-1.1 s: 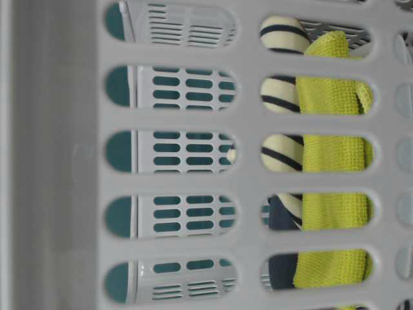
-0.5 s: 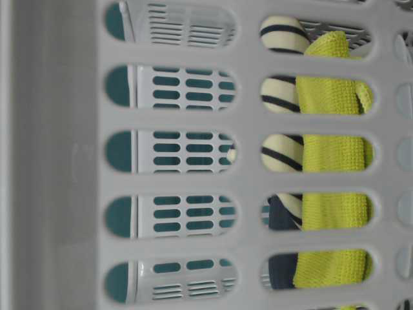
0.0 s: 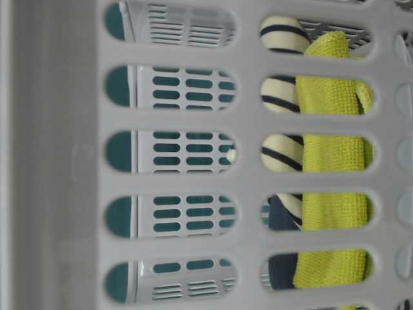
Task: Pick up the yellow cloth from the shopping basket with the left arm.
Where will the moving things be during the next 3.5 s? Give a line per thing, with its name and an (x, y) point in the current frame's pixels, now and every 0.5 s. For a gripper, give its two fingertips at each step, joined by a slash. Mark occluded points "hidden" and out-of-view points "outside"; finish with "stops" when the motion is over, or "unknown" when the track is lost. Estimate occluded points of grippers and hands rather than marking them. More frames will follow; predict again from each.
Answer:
yellow cloth: (334, 170) (334, 170) (337, 176) (245, 180) (173, 183) hidden hidden hidden
black robot gripper: outside (253, 151)/(242, 159) (383, 174)/(361, 182) (284, 176)/(272, 182) (208, 177)/(203, 182) outside outside outside

